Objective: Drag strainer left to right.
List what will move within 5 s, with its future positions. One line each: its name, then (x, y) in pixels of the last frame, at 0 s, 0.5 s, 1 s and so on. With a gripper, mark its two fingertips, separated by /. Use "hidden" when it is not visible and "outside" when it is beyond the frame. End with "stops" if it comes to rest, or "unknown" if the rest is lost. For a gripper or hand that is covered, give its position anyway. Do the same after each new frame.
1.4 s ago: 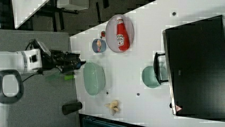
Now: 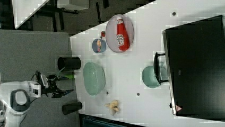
green oval strainer: (94, 79) (94, 79) (94, 79) (94, 79) (95, 78) (95, 78) (103, 76) (111, 74) (118, 74) (123, 74) (126, 74)
black robot gripper: (69, 78)/(74, 90) (74, 77)/(77, 89) (88, 75)/(90, 87) (96, 74)/(98, 86) (97, 73)/(99, 86) (97, 72)/(99, 86) (105, 69)/(107, 84) (115, 65)/(116, 81) (123, 65)/(124, 81) (129, 64)/(130, 81) (125, 61)/(127, 75)

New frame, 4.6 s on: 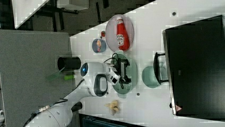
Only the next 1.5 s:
black robot gripper: (130, 64)/(131, 81) (122, 60)/(125, 74) (96, 53)/(102, 64) (73, 46)/(83, 56)

